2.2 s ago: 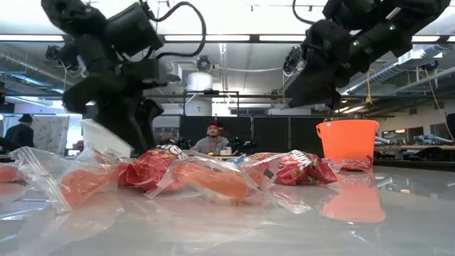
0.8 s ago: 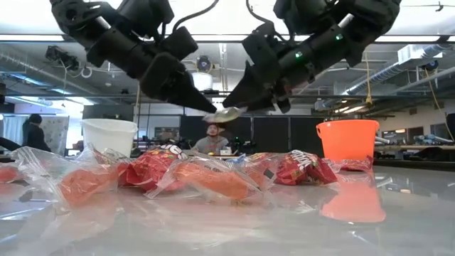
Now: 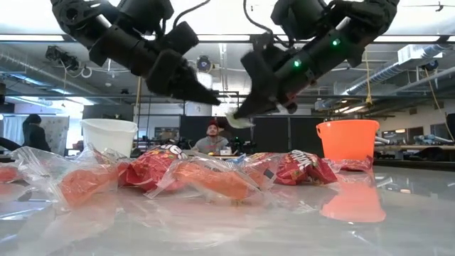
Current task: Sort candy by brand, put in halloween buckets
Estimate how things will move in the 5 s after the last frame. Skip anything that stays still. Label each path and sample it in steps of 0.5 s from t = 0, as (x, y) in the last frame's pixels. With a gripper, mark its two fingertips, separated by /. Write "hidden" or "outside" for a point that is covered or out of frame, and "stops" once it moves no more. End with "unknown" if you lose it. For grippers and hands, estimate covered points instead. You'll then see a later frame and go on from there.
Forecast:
wrapped yellow-green candy: (240, 119) (282, 101) (331, 107) hidden hidden hidden hidden hidden hidden hidden hidden
robot's left gripper: (218, 105)/(218, 105) (203, 126)/(203, 127) (206, 122)/(206, 122) (209, 116)/(210, 117) (208, 117)/(209, 117) (208, 117)/(209, 118) (208, 119)/(209, 119) (209, 123)/(209, 121) (209, 144)/(204, 140) (214, 159)/(209, 157) (210, 170)/(211, 173)
robot's right gripper: (236, 117)/(237, 117) (282, 101)/(282, 101) (333, 108)/(333, 108) (346, 122)/(347, 122) (354, 132)/(355, 132) (333, 114)/(341, 114) (320, 82)/(324, 86) (313, 90)/(317, 94) (303, 129)/(308, 130) (296, 140)/(302, 140) (285, 135)/(292, 135)

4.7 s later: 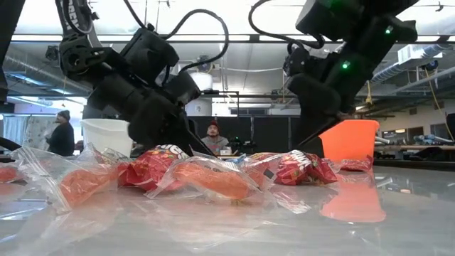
wrapped pink candy: hidden hidden (232, 134) (237, 110) (235, 104) (237, 98) (259, 88) (309, 96) hidden hidden hidden
robot's left gripper: (214, 160)/(212, 161) (212, 168)/(212, 168) (224, 124)/(224, 124) (228, 112)/(228, 112) (230, 109)/(230, 108) (230, 107)/(230, 106) (228, 115)/(228, 111) (224, 124)/(226, 121) (227, 119)/(229, 114) (228, 116)/(231, 111) (233, 104)/(235, 95)
robot's right gripper: (296, 143)/(302, 143) (271, 126)/(278, 127) (267, 124)/(270, 122) (250, 106)/(253, 103) (244, 99)/(244, 100) (240, 94)/(240, 95) (260, 74)/(260, 74) (316, 90)/(316, 90) (344, 121)/(345, 121) (326, 101)/(333, 103) (326, 70)/(330, 75)

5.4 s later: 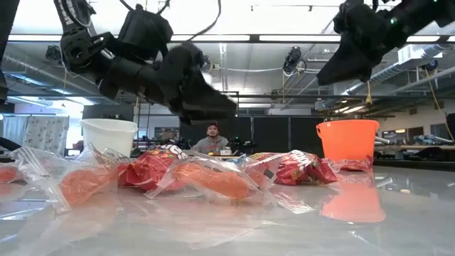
robot's left gripper: (234, 117)/(235, 108) (235, 114)/(238, 108) (235, 114)/(238, 109) (234, 115)/(238, 111) (234, 114)/(238, 110) (234, 115)/(238, 112) (234, 114)/(238, 111) (237, 104)/(241, 99) (236, 106)/(241, 100) (221, 106)/(224, 101) (191, 82)/(193, 75)
robot's right gripper: (318, 79)/(319, 85) (329, 132)/(320, 135) (316, 183)/(309, 177) (297, 142)/(297, 143) (316, 106)/(316, 106) (339, 111)/(340, 110) (343, 143)/(345, 143) (334, 123)/(341, 123) (300, 74)/(304, 81) (291, 77)/(288, 87) (252, 93)/(246, 102)

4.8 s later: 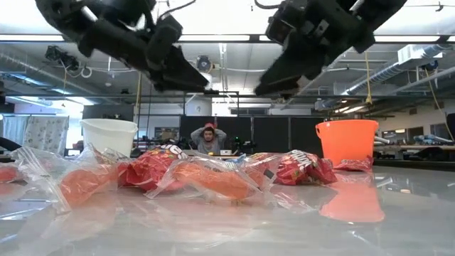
red Skittles packet: (304, 169) (304, 169) (307, 169) (310, 169) (311, 169) stops
robot's left gripper: (203, 88)/(206, 82) (183, 93)/(183, 87) (175, 114)/(170, 109) (183, 117)/(181, 115) (184, 115)/(184, 112) (186, 113)/(186, 111) (188, 110)/(189, 106) (196, 99)/(198, 94) (193, 101)/(199, 96) (194, 104)/(199, 99) (193, 104)/(198, 100)
robot's right gripper: (262, 81)/(256, 92) (255, 120)/(246, 125) (246, 155)/(238, 155) (251, 176)/(240, 171) (234, 143)/(231, 143) (235, 147)/(230, 145) (243, 192)/(237, 187) (256, 115)/(255, 115) (289, 90)/(289, 90) (327, 113)/(327, 112) (340, 134)/(343, 133)

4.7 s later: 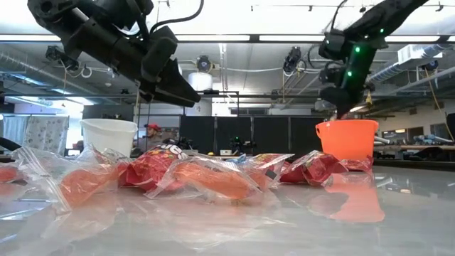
wrapped yellow-green candy: hidden hidden hidden hidden hidden (163, 119) (211, 70) (212, 67) (211, 69) (227, 85) (272, 101)
robot's left gripper: (193, 104)/(199, 99) (193, 104)/(198, 101) (166, 116)/(169, 115) (98, 147)/(100, 145) (98, 160)/(99, 160) (174, 112)/(175, 112) (212, 67)/(212, 66) (212, 65)/(212, 65) (213, 62)/(214, 62) (209, 72)/(212, 66) (190, 99)/(194, 94)
robot's right gripper: (339, 119)/(340, 119) (338, 139)/(344, 138) (316, 103)/(324, 106) (296, 75)/(302, 81) (293, 73)/(298, 79) (273, 69)/(275, 77) (243, 44)/(239, 57) (216, 44)/(214, 57) (213, 58)/(214, 63) (219, 72)/(219, 72) (284, 93)/(285, 93)

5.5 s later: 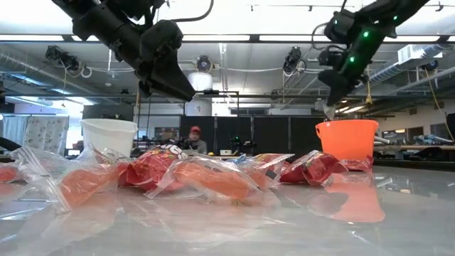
wrapped teal candy: hidden hidden hidden hidden hidden hidden hidden (223, 108) (234, 96) (242, 116) (250, 137)
robot's left gripper: (191, 98)/(194, 93) (194, 95)/(197, 90) (194, 95)/(197, 89) (186, 100)/(187, 95) (140, 125)/(128, 118) (115, 187)/(100, 187) (177, 156)/(176, 157) (242, 89)/(242, 89) (244, 86)/(244, 86) (244, 84)/(245, 86) (222, 104)/(224, 105)
robot's right gripper: (328, 105)/(329, 105) (340, 138)/(340, 137) (332, 131)/(336, 131) (315, 83)/(319, 88) (303, 86)/(302, 94) (306, 103)/(307, 107) (295, 87)/(295, 96) (257, 76)/(255, 91) (246, 85)/(248, 98) (247, 90)/(247, 91) (266, 129)/(266, 129)

